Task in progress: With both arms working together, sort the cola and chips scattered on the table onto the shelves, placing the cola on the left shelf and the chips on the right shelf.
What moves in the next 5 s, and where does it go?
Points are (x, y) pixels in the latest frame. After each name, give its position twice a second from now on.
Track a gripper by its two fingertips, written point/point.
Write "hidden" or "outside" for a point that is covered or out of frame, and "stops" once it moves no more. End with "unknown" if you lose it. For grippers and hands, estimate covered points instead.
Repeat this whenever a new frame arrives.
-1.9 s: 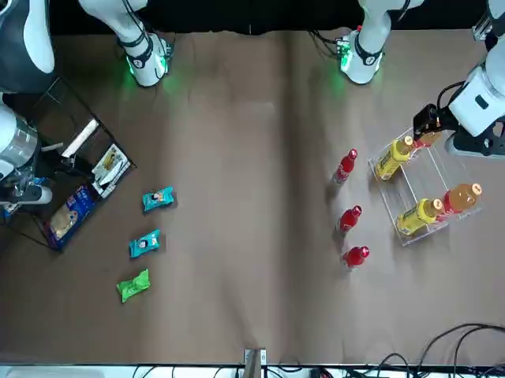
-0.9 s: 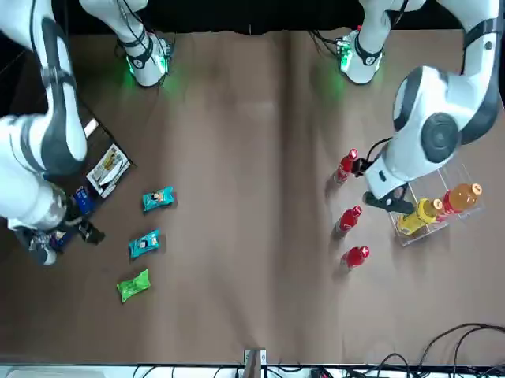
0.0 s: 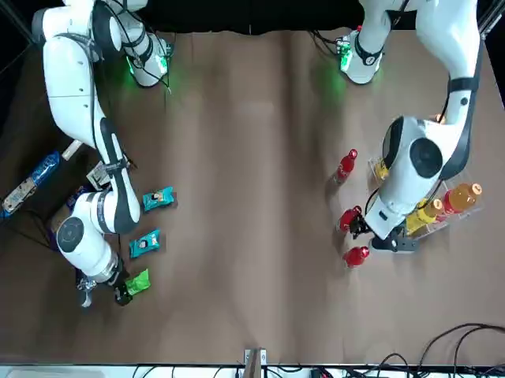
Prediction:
green chip bag: (134, 285) (134, 285) (135, 285) (134, 285) (134, 288) (99, 248) (54, 201) (12, 176) hidden hidden hidden
red cola bottle: (355, 257) (355, 257) (355, 257) (356, 257) (357, 257) (371, 240) (389, 214) (428, 160) (464, 126) (462, 132) (460, 129)
left gripper: (121, 306)/(132, 298) (119, 308)/(131, 301) (121, 306)/(132, 299) (123, 304)/(132, 297) (123, 300)/(130, 294) (88, 259)/(94, 252) (43, 212)/(48, 203) (2, 186)/(6, 177) outside outside outside
right gripper: (352, 236)/(352, 222) (350, 249)/(354, 236) (354, 252)/(357, 240) (360, 255)/(363, 246) (363, 256)/(365, 248) (377, 239)/(377, 230) (396, 214)/(393, 204) (440, 161)/(435, 151) (485, 125)/(480, 116) (482, 131)/(477, 122) (479, 126)/(474, 117)

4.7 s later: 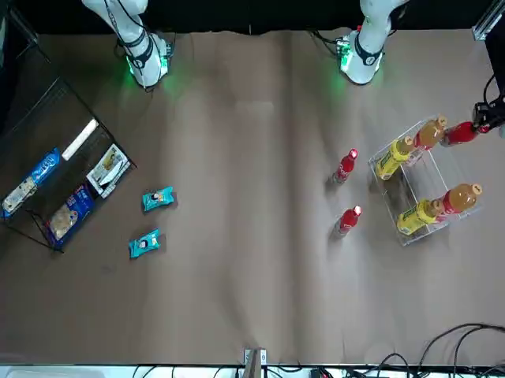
teal chip bag: (144, 243) (144, 243) (144, 243) (144, 243) (144, 243) (144, 243) (144, 243) (144, 242) (144, 242) (132, 237) (110, 213)
red cola bottle: (462, 133) (458, 125) (451, 124) (452, 119) (453, 113) hidden hidden (453, 113) stops
red cola bottle: (348, 220) (348, 220) (348, 220) (348, 220) (348, 220) (348, 220) (348, 220) (348, 220) (348, 220) (357, 213) (405, 186)
left gripper: outside outside outside outside (85, 239)/(96, 224) (114, 263)/(121, 239) (129, 271)/(132, 242) (138, 266)/(138, 239) (137, 254)/(138, 241) (122, 247)/(123, 236) (98, 224)/(98, 214)
right gripper: (481, 132)/(477, 122) (477, 120)/(471, 112) (468, 121)/(462, 112) (465, 116)/(460, 106) (462, 111)/(458, 100) (383, 168)/(380, 155) (352, 210)/(344, 198) (352, 216)/(342, 205) (353, 215)/(344, 205) (364, 208)/(357, 200) (412, 182)/(405, 172)

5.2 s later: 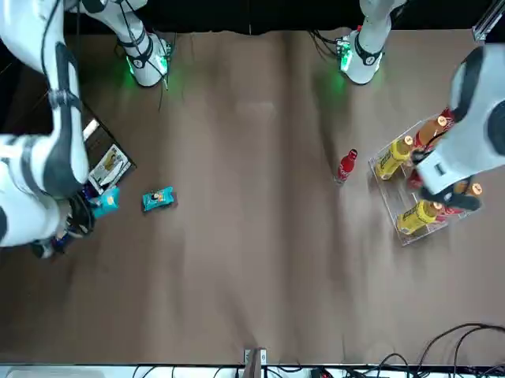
teal chip bag: (101, 204) (54, 161) hidden hidden hidden hidden hidden hidden hidden (9, 129) (9, 129)
red cola bottle: (424, 175) (464, 157) (466, 146) (463, 147) (461, 149) (459, 142) hidden (462, 139) stops
left gripper: (88, 215)/(88, 206) (47, 171)/(44, 164) (24, 139)/(21, 130) outside outside outside (38, 155)/(33, 139) (75, 184)/(73, 163) (111, 205)/(110, 183) (140, 218)/(139, 195) (152, 220)/(151, 196)
right gripper: (431, 172)/(425, 161) (483, 154)/(477, 144) (487, 143)/(481, 135) (484, 145)/(478, 136) (481, 146)/(475, 138) (482, 135)/(472, 125) (421, 151)/(414, 140) (349, 156)/(341, 143) (346, 160)/(334, 146) (352, 163)/(338, 150) (355, 164)/(341, 151)

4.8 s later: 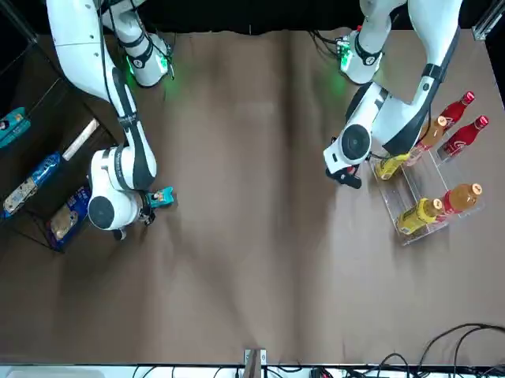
teal chip bag: (158, 198) (158, 198) (158, 198) (153, 200) (137, 192) (108, 165) (73, 128) (38, 90) hidden (35, 94) (38, 99)
red cola bottle: (345, 168) (345, 168) (345, 168) (346, 167) (348, 166) (347, 169) hidden hidden hidden (394, 163) (430, 167)
left gripper: (150, 220)/(149, 196) (156, 220)/(154, 196) (157, 211)/(156, 197) (152, 209)/(150, 199) (134, 202)/(132, 192) (103, 178)/(101, 168) (68, 141)/(65, 132) (32, 104)/(29, 96) (19, 98)/(15, 90) (27, 106)/(23, 98) (30, 111)/(25, 102)
right gripper: (355, 164)/(341, 151) (355, 164)/(342, 152) (354, 163)/(346, 154) (357, 160)/(350, 152) (363, 159)/(355, 146) (358, 159)/(350, 147) (354, 159)/(346, 149) (350, 159)/(341, 150) (354, 159)/(346, 151) (391, 153)/(383, 143) (445, 159)/(438, 149)

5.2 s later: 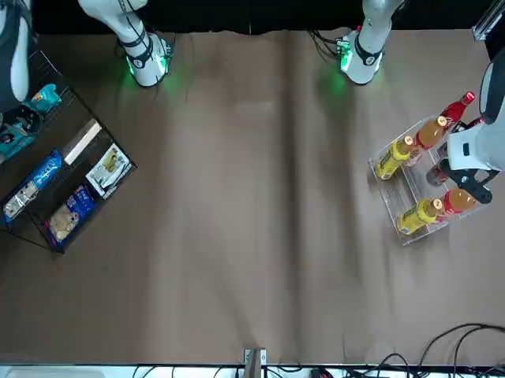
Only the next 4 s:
teal chip bag: (12, 142) (8, 138) (7, 133) (8, 129) (8, 128) (8, 128) hidden hidden hidden
red cola bottle: (447, 169) (477, 169) (481, 172) (479, 175) (473, 176) (473, 170) (477, 168) stops
left gripper: (31, 113)/(25, 105) (22, 110)/(17, 101) (40, 132)/(35, 124) (65, 160)/(58, 152) (73, 168)/(68, 158) (78, 161)/(74, 150) (84, 142)/(82, 127) (78, 139)/(75, 122) (79, 143)/(76, 124)
right gripper: (466, 163)/(459, 154) (496, 164)/(490, 154) (501, 166)/(495, 157) (500, 169)/(493, 160) (493, 168)/(487, 158) (472, 169)/(464, 157) (417, 183)/(409, 172) (377, 147)/(376, 129) (407, 114)/(408, 95)

